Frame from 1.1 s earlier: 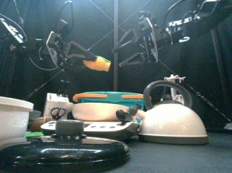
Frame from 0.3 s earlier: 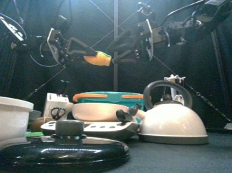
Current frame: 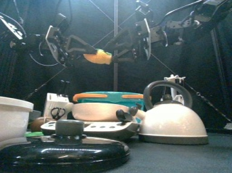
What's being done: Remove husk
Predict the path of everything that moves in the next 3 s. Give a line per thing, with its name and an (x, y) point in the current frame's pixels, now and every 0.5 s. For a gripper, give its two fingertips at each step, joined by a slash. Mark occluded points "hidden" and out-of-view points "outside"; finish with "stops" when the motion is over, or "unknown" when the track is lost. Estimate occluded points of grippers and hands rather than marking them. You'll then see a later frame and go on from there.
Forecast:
right gripper: (103, 50)/(110, 60) (100, 52)/(106, 58) (101, 54)/(104, 57) (99, 54)/(102, 56) (100, 54)/(102, 56) (101, 53)/(103, 55) (102, 51)/(104, 53)

